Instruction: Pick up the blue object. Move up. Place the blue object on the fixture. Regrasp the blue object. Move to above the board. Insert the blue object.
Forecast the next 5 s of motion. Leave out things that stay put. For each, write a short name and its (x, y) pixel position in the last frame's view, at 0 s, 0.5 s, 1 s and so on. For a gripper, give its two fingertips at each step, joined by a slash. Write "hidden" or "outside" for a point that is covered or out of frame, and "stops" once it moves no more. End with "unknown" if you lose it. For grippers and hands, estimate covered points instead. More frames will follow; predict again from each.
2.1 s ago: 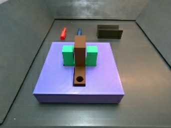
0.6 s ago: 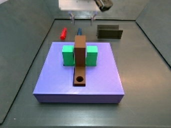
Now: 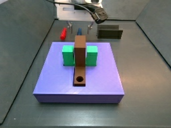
blue peg: (79, 34) (79, 34) (79, 34) (79, 34) (80, 34) (81, 34) (81, 34) (81, 32) (81, 26) (88, 24) (98, 23)
gripper: (88, 33)/(72, 33) (88, 37)/(72, 36) (88, 37)/(72, 37) (88, 38)/(72, 37) (83, 38)/(76, 38) (84, 39)/(77, 39) (84, 39)/(77, 39) (85, 38)/(78, 38) (85, 30)/(77, 30) (92, 27)/(84, 28) (102, 24)/(94, 25)

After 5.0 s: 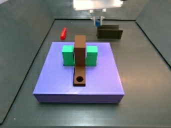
blue peg: (98, 23) (105, 21) (109, 20) (108, 24) (108, 26) stops
gripper: (102, 24)/(94, 25) (111, 21)/(103, 22) (115, 18)/(107, 20) (112, 23)/(105, 24) (112, 26)/(104, 27) (112, 25)/(105, 26) (115, 26)/(101, 28) (119, 23)/(101, 26) (117, 24)/(99, 27) (114, 23)/(96, 25) (114, 20)/(97, 22)

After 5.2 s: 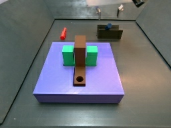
gripper: (117, 17)/(100, 19) (121, 17)/(104, 18) (117, 23)/(100, 24) (118, 26)/(101, 27) (117, 27)/(100, 28) (112, 27)/(104, 27) (112, 27)/(105, 27) (111, 27)/(104, 27) (115, 14)/(107, 14) outside outside

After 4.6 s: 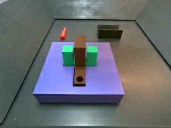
blue peg: hidden hidden hidden hidden (86, 1) (84, 16) (93, 21) (102, 27) (96, 38) (87, 50) (78, 62)
gripper: outside outside outside outside outside (91, 9)/(77, 9) (102, 7)/(88, 8) (114, 17)/(98, 18) (97, 46)/(80, 47) (88, 54)/(71, 55) (85, 57)/(68, 58)

